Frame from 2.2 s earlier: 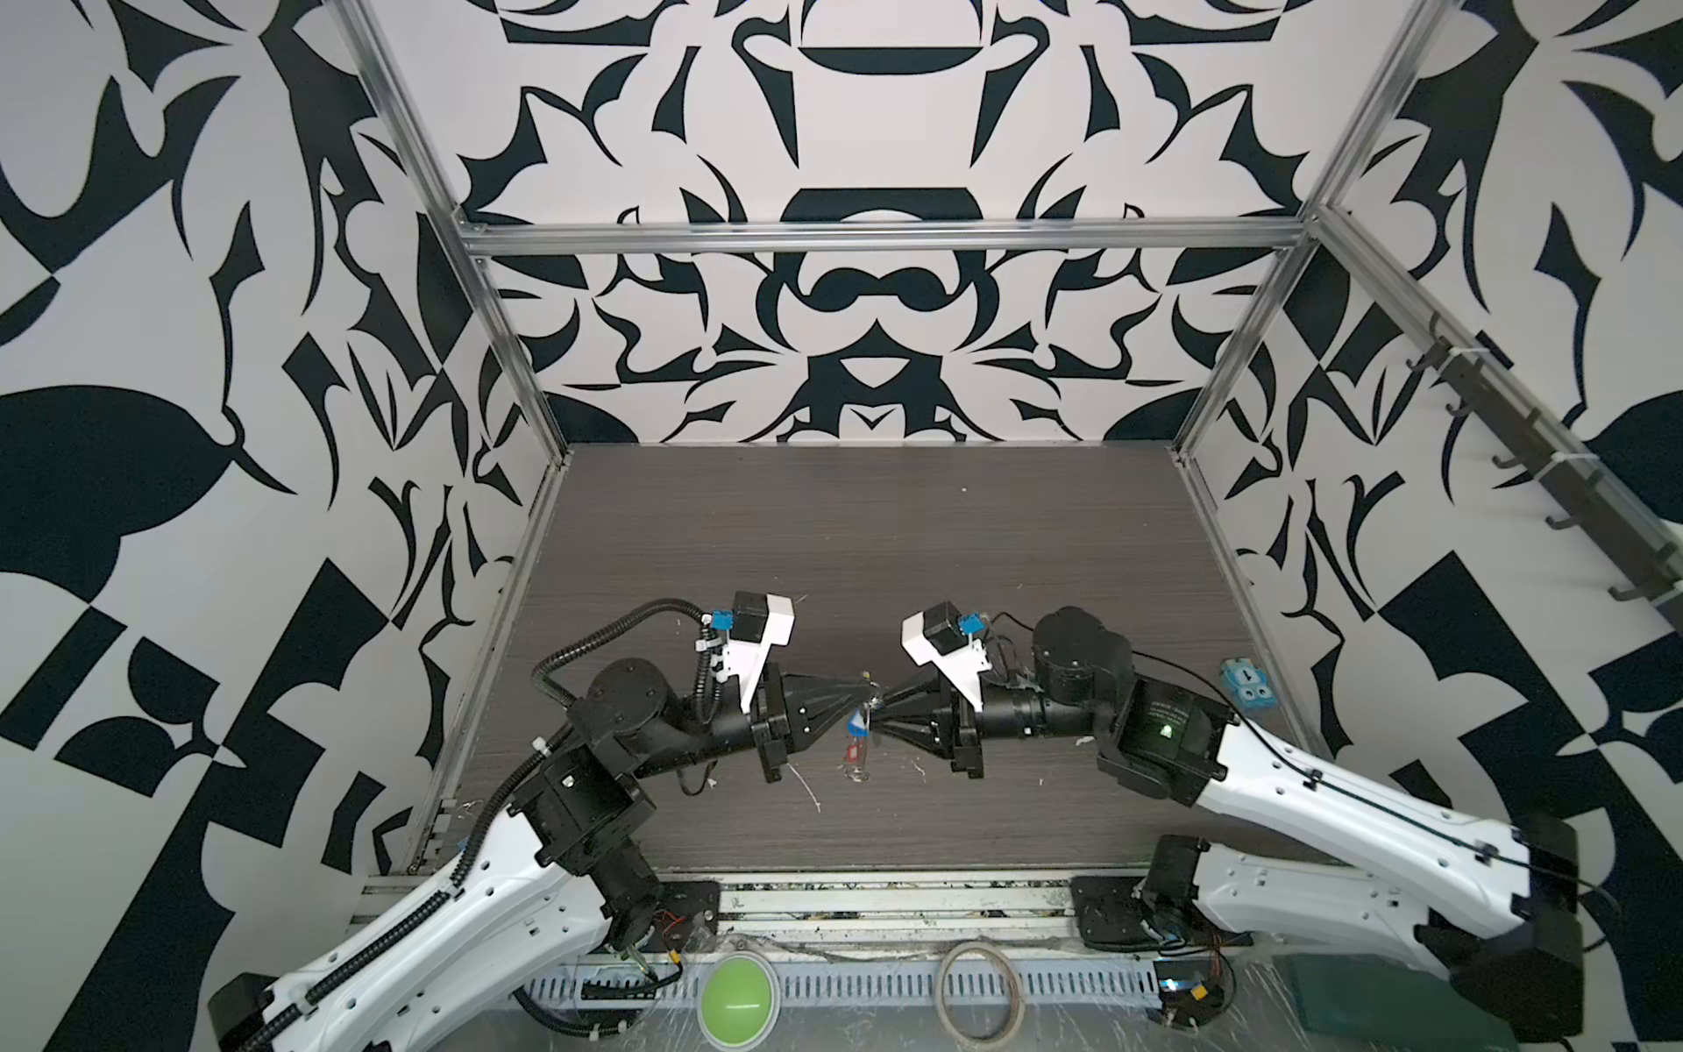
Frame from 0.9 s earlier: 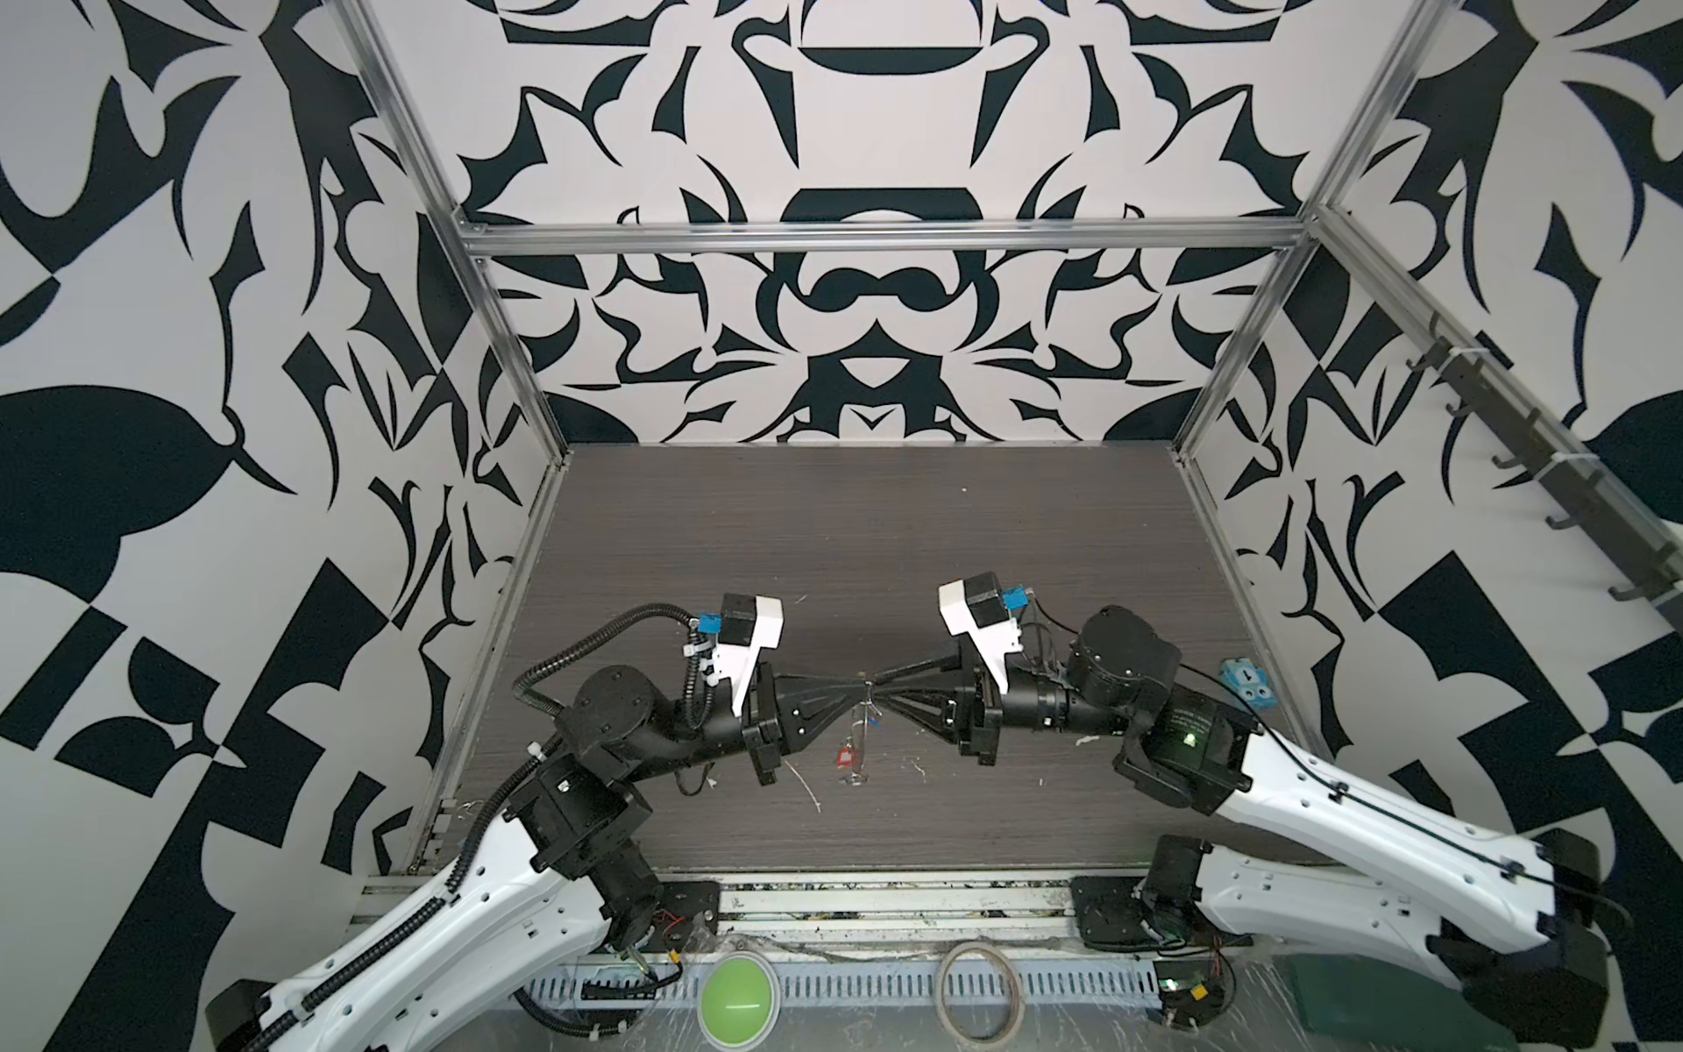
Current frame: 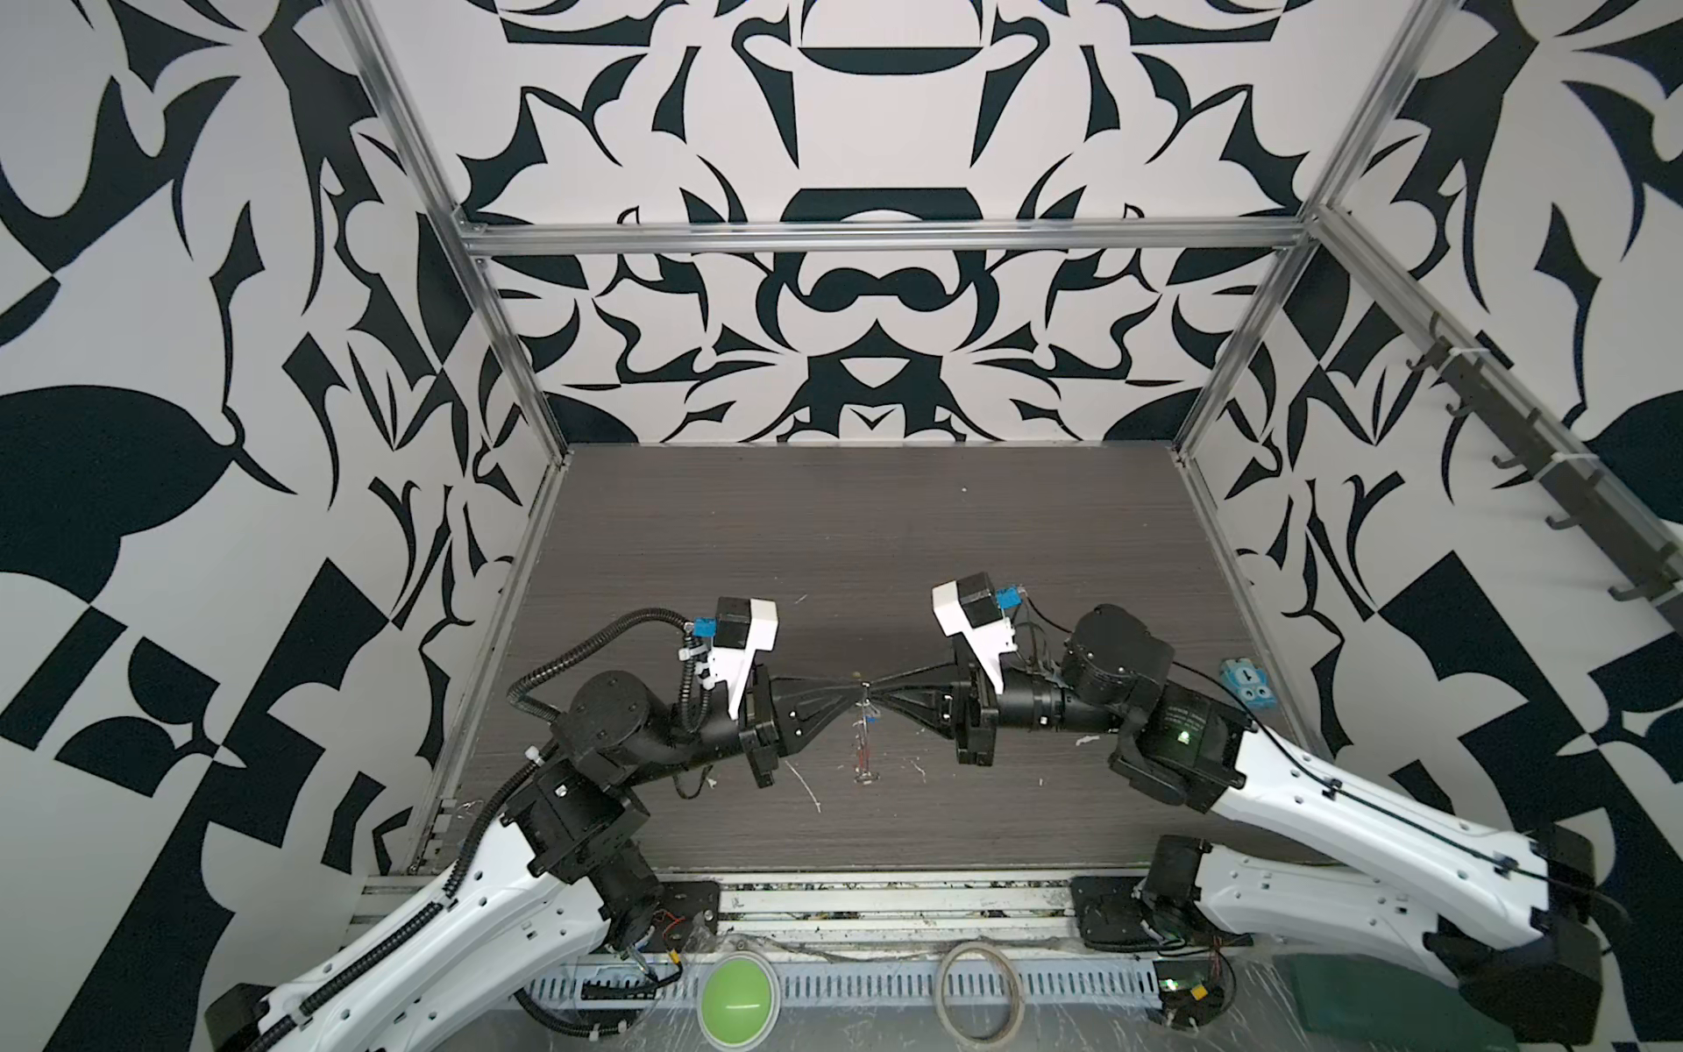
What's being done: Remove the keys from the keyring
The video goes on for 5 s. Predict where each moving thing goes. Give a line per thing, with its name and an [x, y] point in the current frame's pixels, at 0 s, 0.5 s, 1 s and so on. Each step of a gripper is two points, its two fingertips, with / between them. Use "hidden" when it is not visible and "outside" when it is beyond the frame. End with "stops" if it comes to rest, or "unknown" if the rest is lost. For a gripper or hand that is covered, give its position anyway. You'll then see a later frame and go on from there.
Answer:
robot's left gripper: [861, 687]/[861, 687] [857, 680]/[865, 704] [868, 697]/[875, 717] [879, 718]/[884, 733] [883, 731]/[883, 732] [872, 711]/[872, 711] stops
robot's right gripper: [869, 692]/[869, 691] [876, 703]/[876, 702] [892, 712]/[893, 711] [895, 724]/[895, 723] [890, 724]/[890, 723] [903, 717]/[908, 675] [885, 729]/[891, 680] [879, 702]/[880, 701] [870, 718]/[870, 715] [864, 731]/[864, 728] [904, 738]/[908, 698]

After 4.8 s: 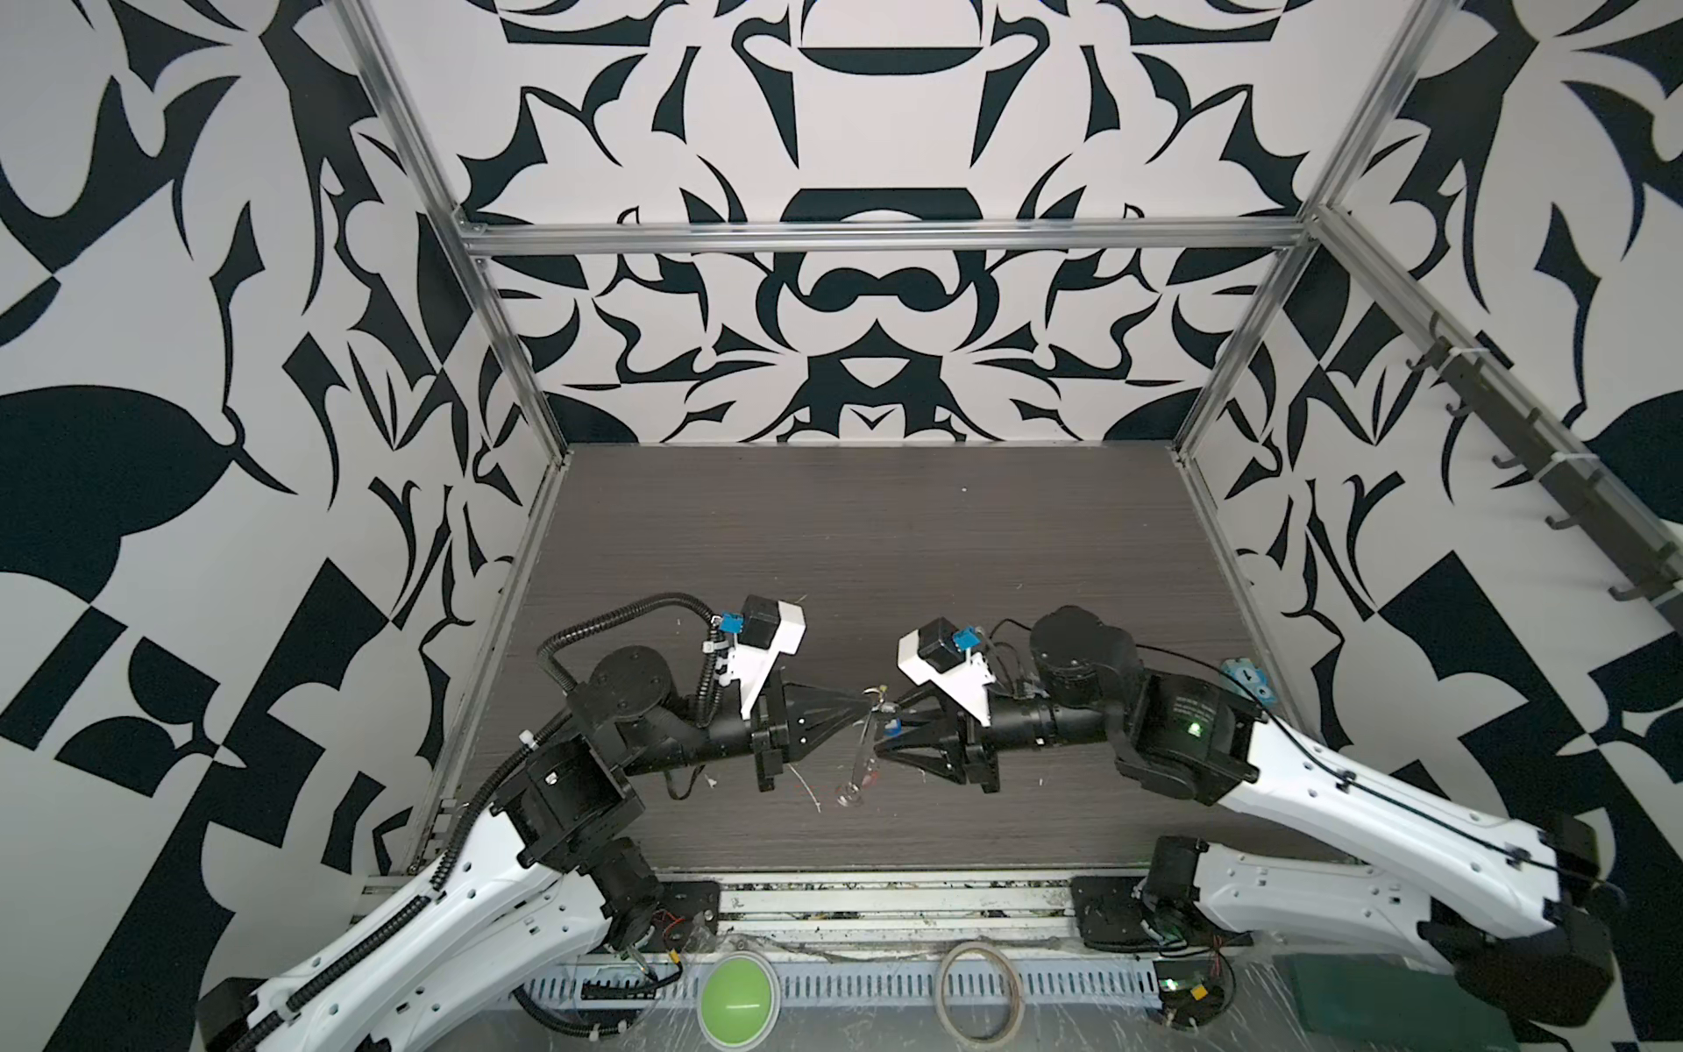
keyring with coloured keys: [865, 744] [849, 744] [874, 751] [883, 741] [876, 744] [881, 752] [889, 766] [893, 773] [892, 770] [884, 744] [876, 736]
robot's left gripper: [868, 702]/[868, 702] [867, 702]/[868, 702] [873, 708]/[873, 709] [869, 706]/[869, 707] [869, 705]/[869, 706] [857, 693]/[865, 719] [874, 715]/[880, 736] [882, 727]/[885, 737] [884, 736]/[885, 736] [877, 711]/[877, 712] [870, 698]/[871, 698]
robot's right gripper: [876, 748]/[879, 718] [901, 710]/[905, 668] [870, 721]/[871, 688] [877, 716]/[877, 699] [877, 707]/[877, 706] [890, 724]/[890, 724] [896, 733]/[896, 732] [894, 739]/[893, 739] [892, 736]/[892, 735] [900, 713]/[903, 677] [895, 719]/[900, 677]

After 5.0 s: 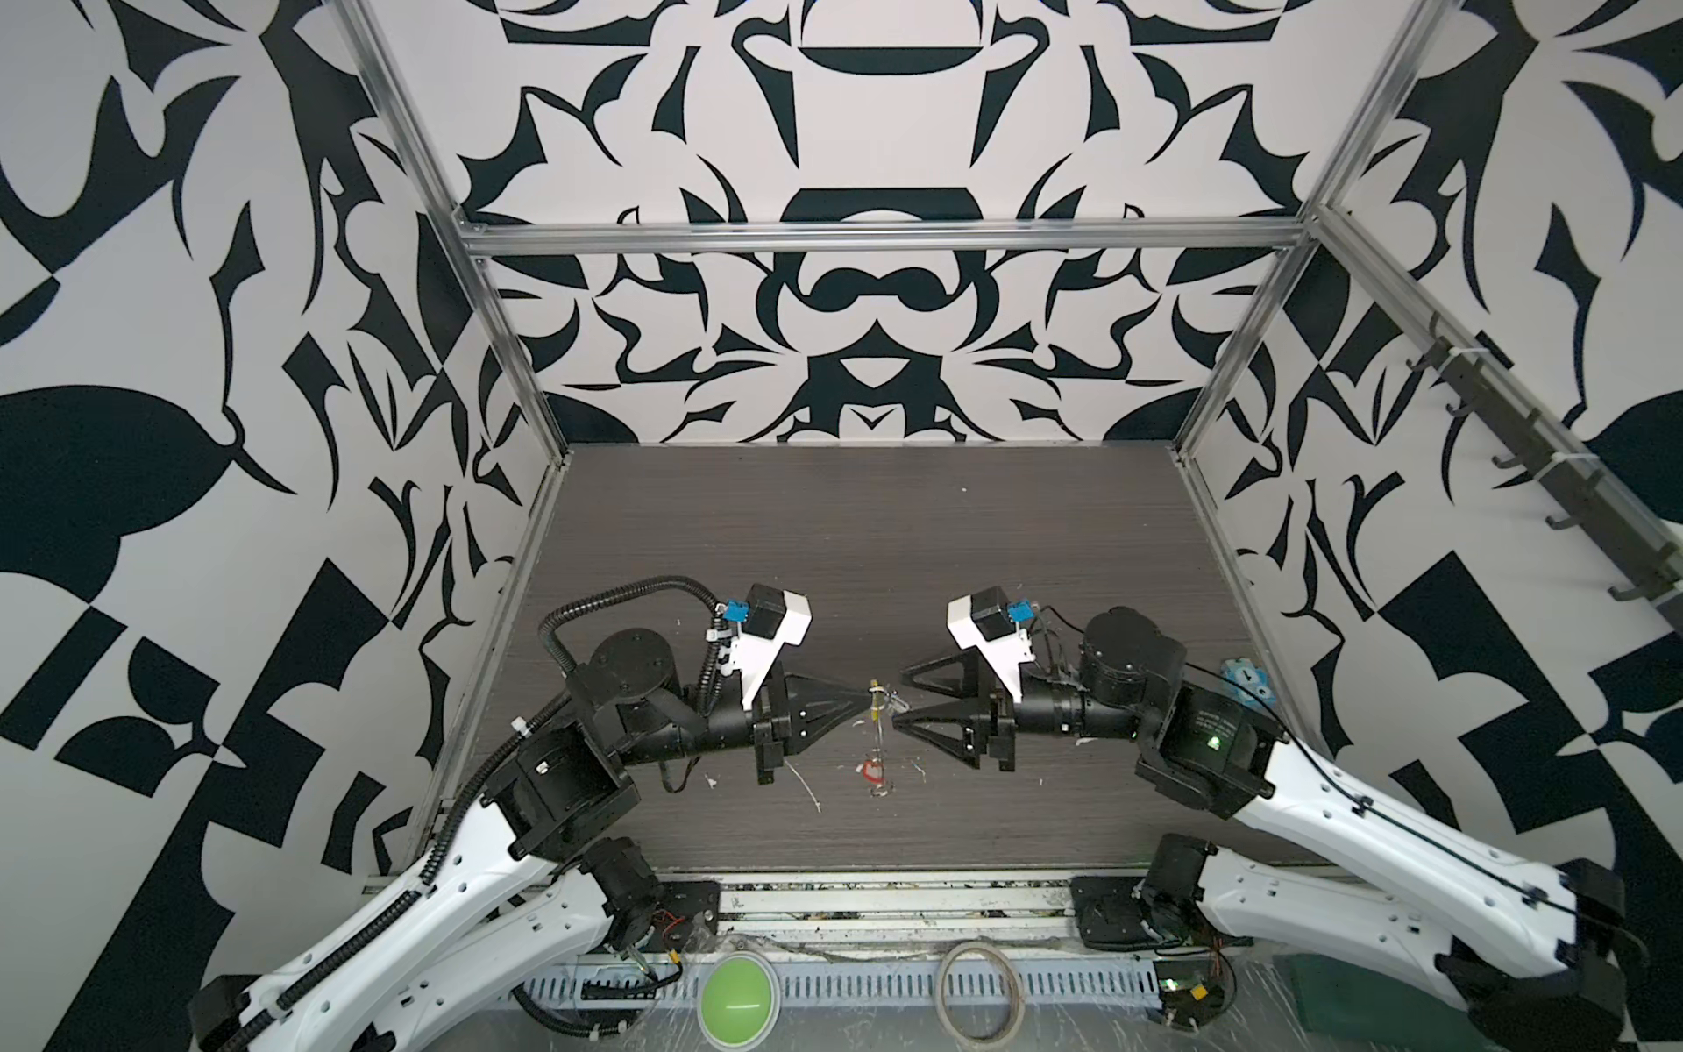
robot's right gripper: [895, 719]/[900, 677] [886, 705]/[886, 703] [870, 725]/[870, 722] [867, 733]/[867, 730] [879, 750]/[882, 718] [881, 720]/[887, 680] [864, 720]/[870, 674] [862, 717]/[864, 695] [863, 710]/[863, 708] [867, 720]/[867, 719] [880, 723]/[880, 722]

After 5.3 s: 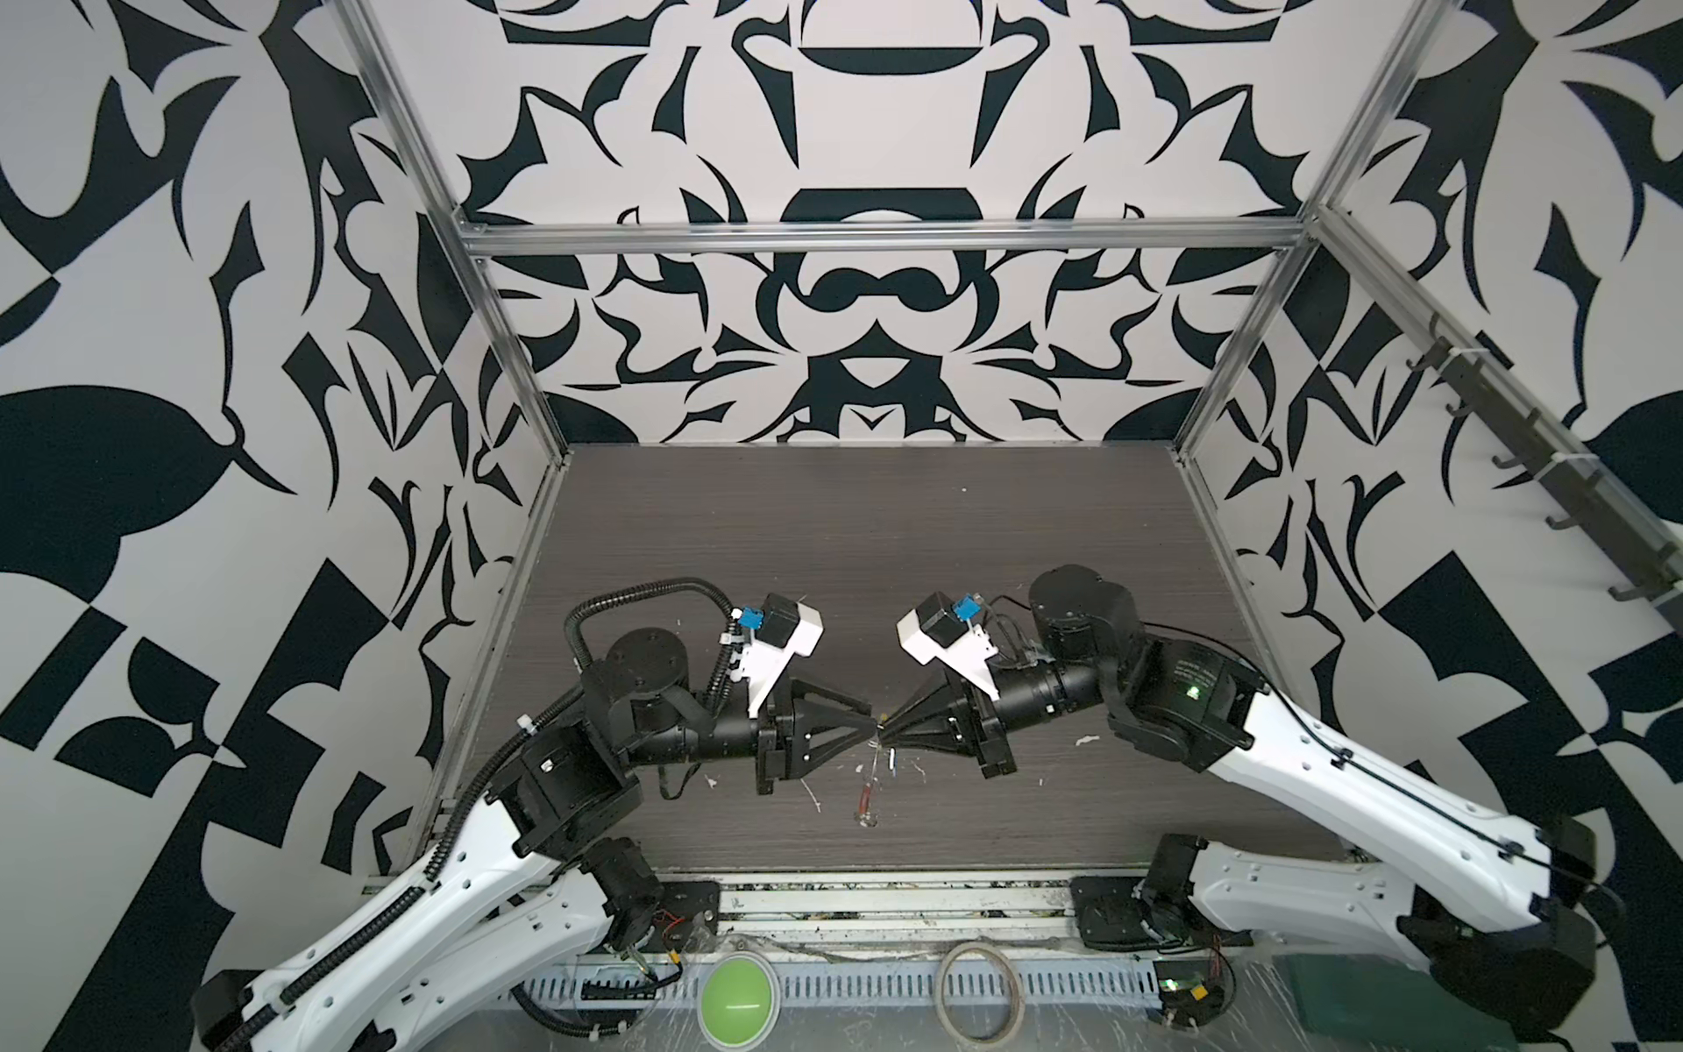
keyring with coloured keys: [870, 771] [876, 773] [881, 772] [877, 737] [865, 673] [866, 668] [868, 664] stops
robot's left gripper: [869, 709]/[874, 726] [862, 715]/[867, 738] [877, 721]/[880, 733] [877, 707]/[878, 708] [866, 634]/[867, 635] [866, 622]/[866, 623] stops
robot's right gripper: [881, 738]/[881, 737] [887, 744]/[887, 743] [888, 735]/[888, 734] [882, 708]/[882, 707] [868, 639]/[868, 638] [865, 626]/[865, 626] [861, 624]/[861, 623] [860, 623]/[860, 619] [856, 624]/[857, 617] [854, 618]/[857, 604] [856, 617]/[860, 601]

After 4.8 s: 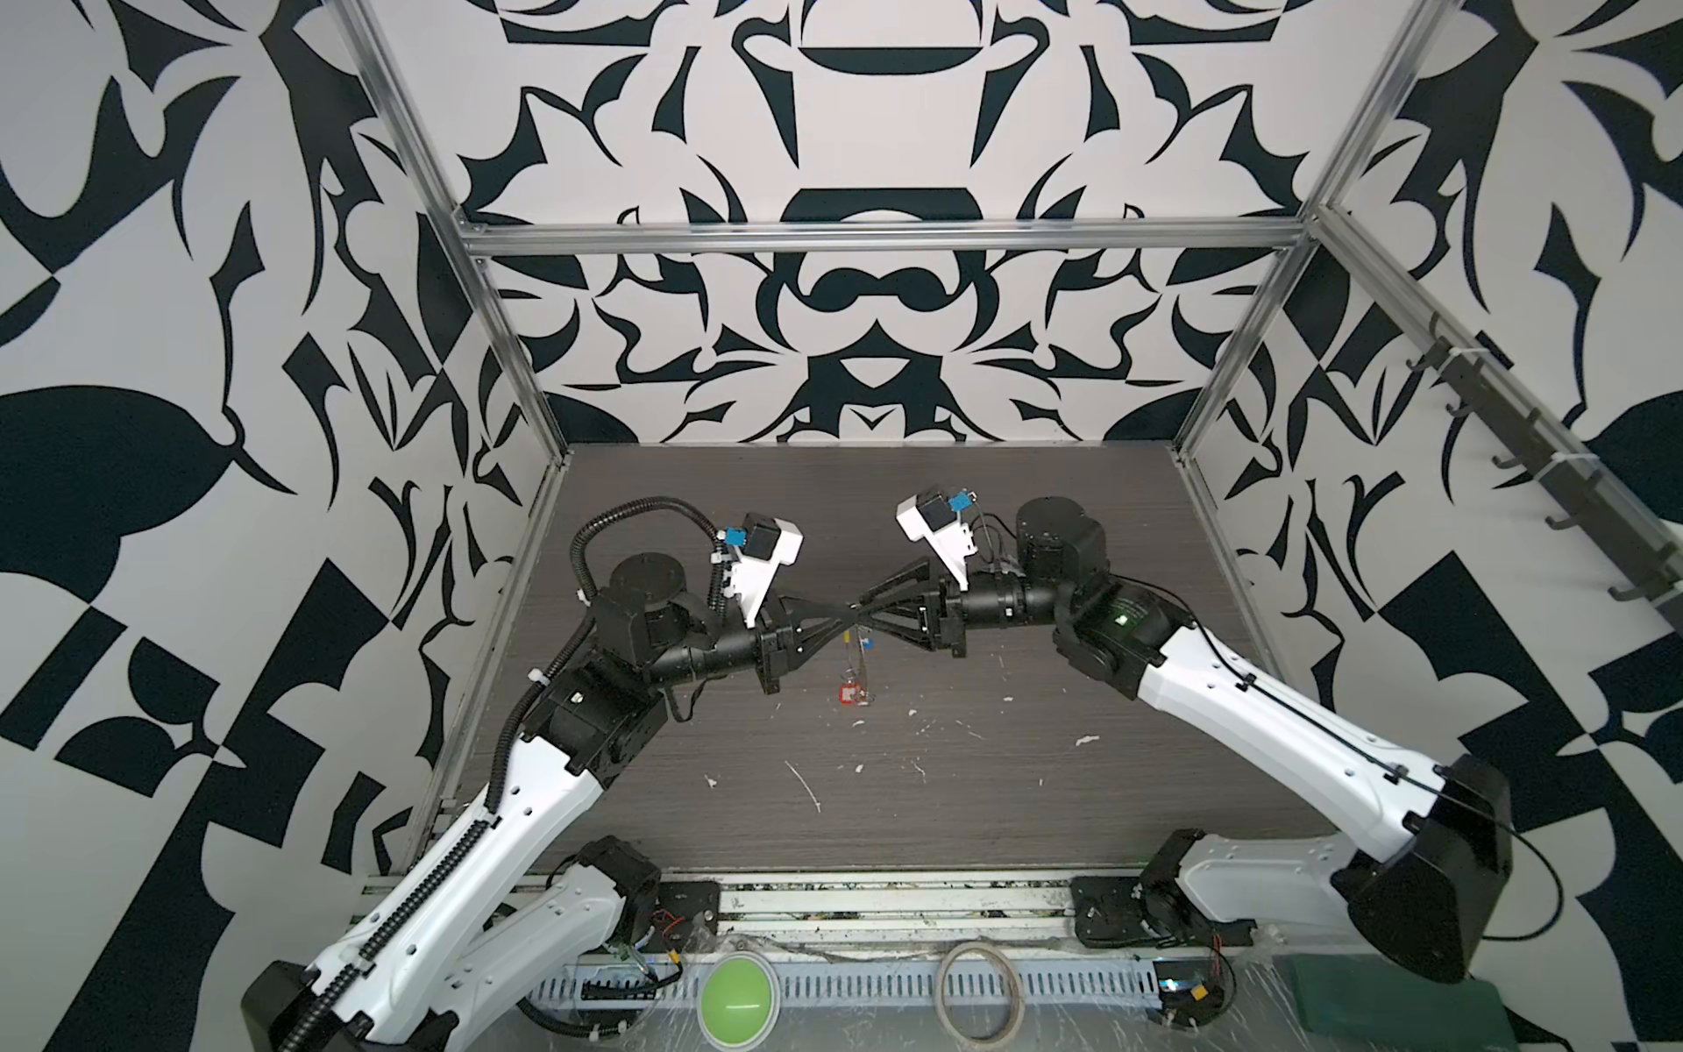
robot's right gripper: [855, 618]/[858, 603] [857, 618]/[861, 601] [858, 617]/[863, 597] [864, 618]/[869, 598] [867, 621]/[873, 600] [872, 625]/[878, 603] [882, 641]/[886, 614] [885, 666]/[893, 631] [870, 663]/[879, 632] [866, 651]/[870, 631] [854, 651]/[855, 649]

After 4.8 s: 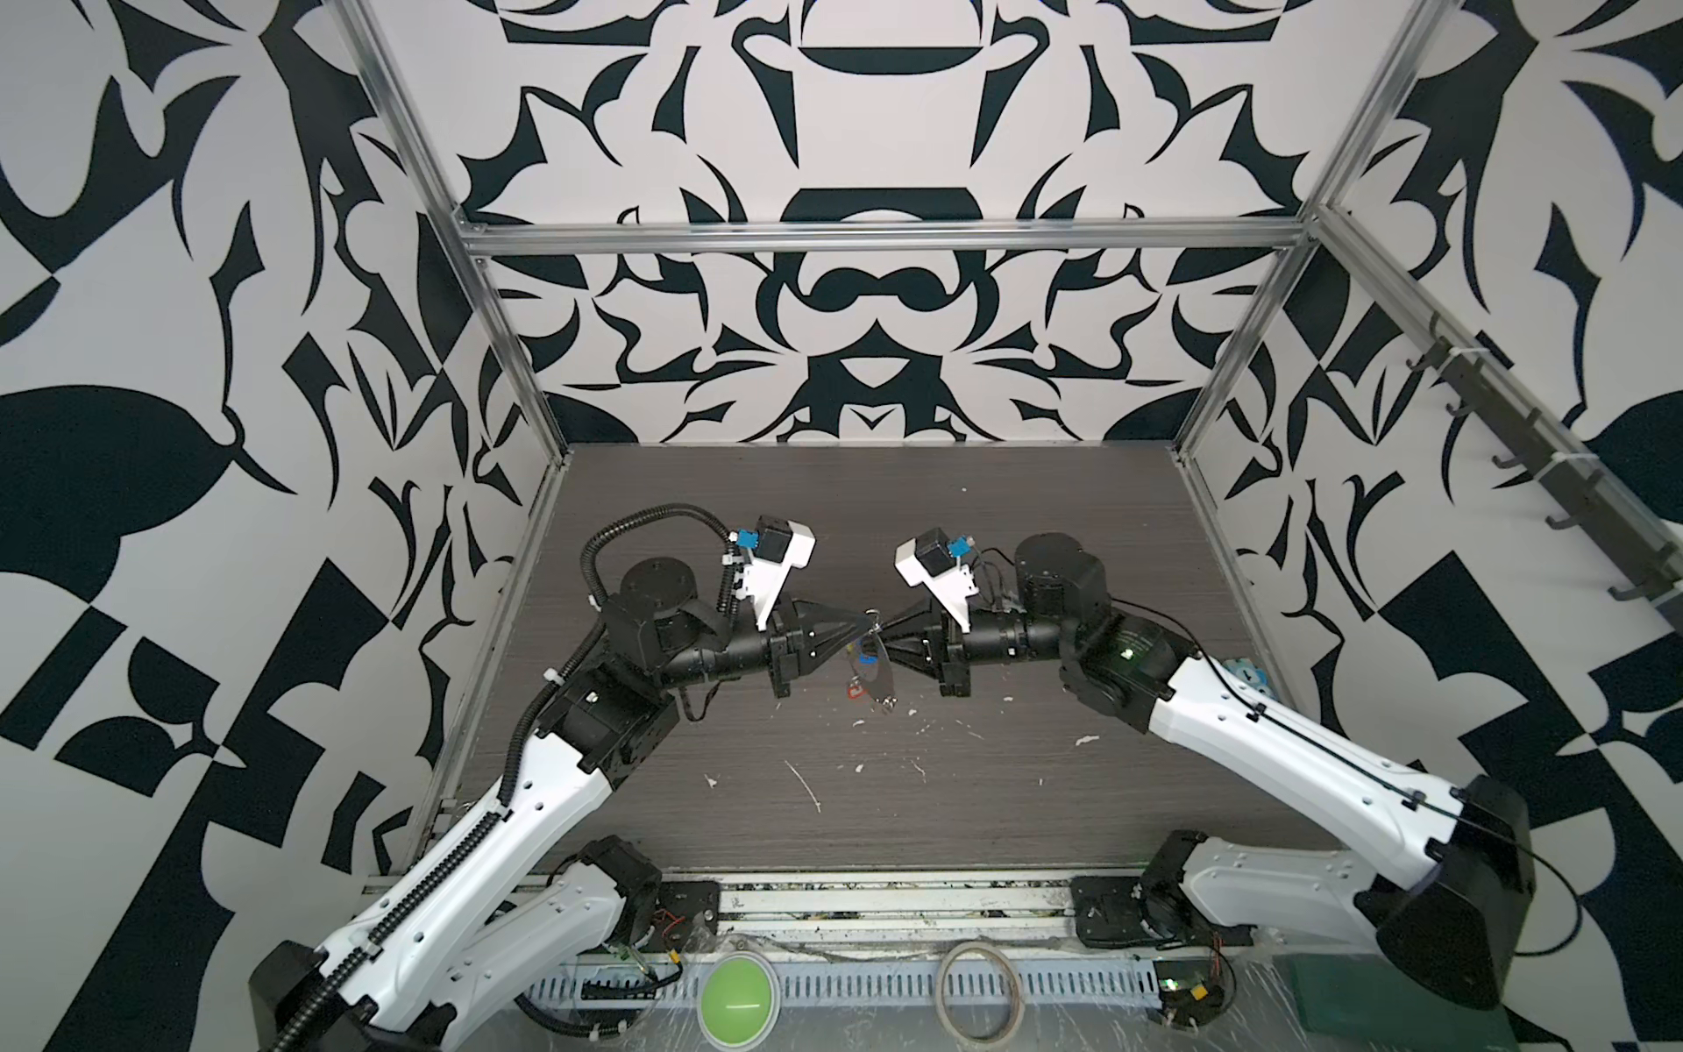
keyring with coloured keys: [870, 660] [826, 665] [828, 660] [832, 667] [835, 674] [839, 681] [852, 693] [843, 699] [852, 709] stops
robot's left gripper: [870, 620]/[870, 621] [867, 617]/[868, 618] [862, 614]/[862, 614] [854, 608]/[854, 608] [841, 617]/[841, 618] [844, 635]/[844, 635] [845, 650]/[845, 651] [842, 649]/[842, 649] [849, 665]/[849, 666] stops
robot's right gripper: [863, 646]/[863, 644] [845, 649]/[845, 647] [841, 642]/[841, 640] [829, 637]/[830, 635] [840, 652]/[840, 650] [862, 663]/[862, 661] [865, 672]/[866, 668] [885, 699]/[891, 658] [861, 668]/[864, 617] [849, 674]/[846, 648] [852, 661]/[851, 655]

